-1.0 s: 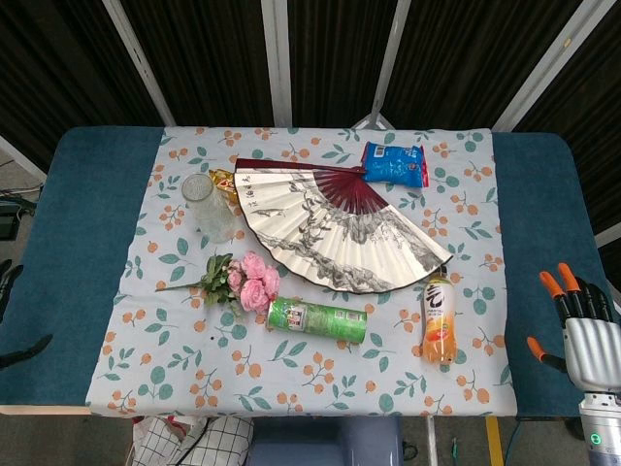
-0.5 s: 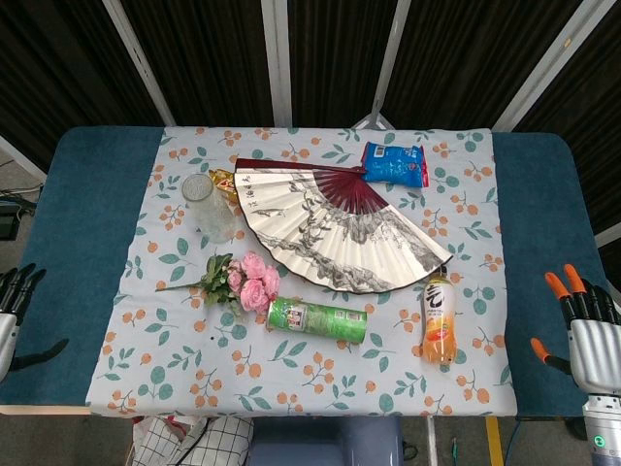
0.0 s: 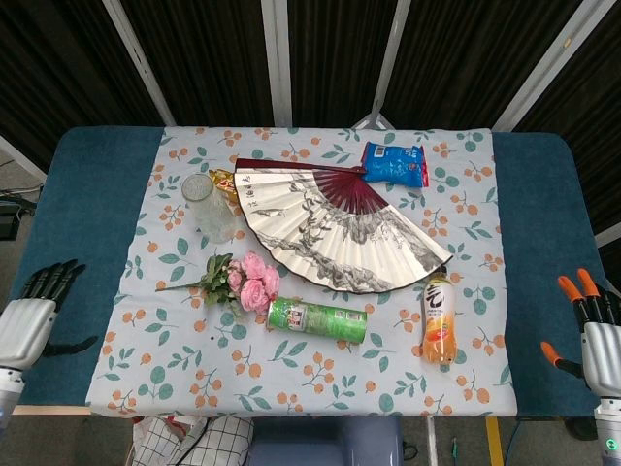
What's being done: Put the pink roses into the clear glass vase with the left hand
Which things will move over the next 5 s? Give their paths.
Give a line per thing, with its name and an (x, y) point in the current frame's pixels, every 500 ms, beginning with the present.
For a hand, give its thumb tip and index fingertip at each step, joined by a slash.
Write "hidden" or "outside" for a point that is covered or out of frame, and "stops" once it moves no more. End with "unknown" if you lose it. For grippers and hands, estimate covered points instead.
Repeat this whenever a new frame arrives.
pink rose bouquet: (238, 282) (238, 282) (238, 282) (238, 284) (238, 287) (243, 286) (243, 270) (219, 191) (185, 114) (210, 123) (231, 145)
left robot hand: (96, 339)/(84, 266) (184, 311)/(185, 245) (222, 311)/(227, 249) (237, 305)/(242, 252) (240, 303)/(246, 260) (247, 298)/(252, 259) (238, 289)/(239, 228) (198, 216)/(203, 135) (164, 148)/(158, 60) (190, 155)/(190, 77) (214, 172)/(215, 96)
right robot hand: (543, 345)/(562, 279) (546, 346)/(565, 281) (547, 345)/(566, 279) (550, 343)/(570, 278) (554, 343)/(577, 278) (554, 343)/(578, 278) (553, 343)/(576, 279) (555, 341)/(579, 278) (560, 338)/(587, 277) (564, 337)/(593, 276) (565, 335)/(595, 275)

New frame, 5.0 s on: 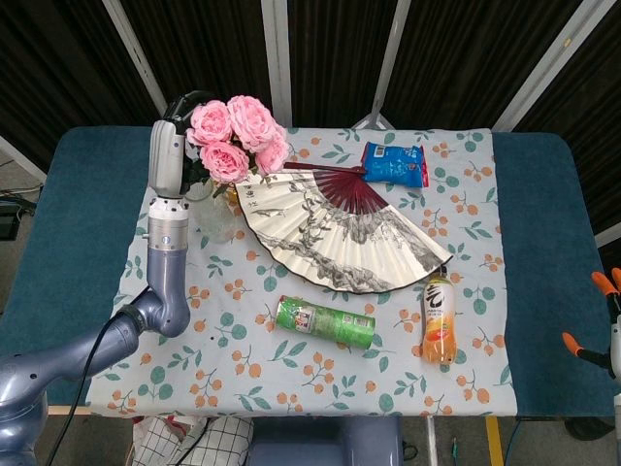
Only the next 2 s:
pink rose bouquet: (231, 145) (228, 158) (196, 176) (185, 184) (180, 189)
left robot hand: (214, 172)/(215, 96) (211, 182)/(215, 113) (172, 196)/(188, 123) (141, 215)/(134, 133) (105, 231)/(75, 153)
right robot hand: (565, 335)/(595, 275) (565, 335)/(595, 274) (563, 337)/(592, 276) (556, 337)/(584, 274) (554, 337)/(581, 274)

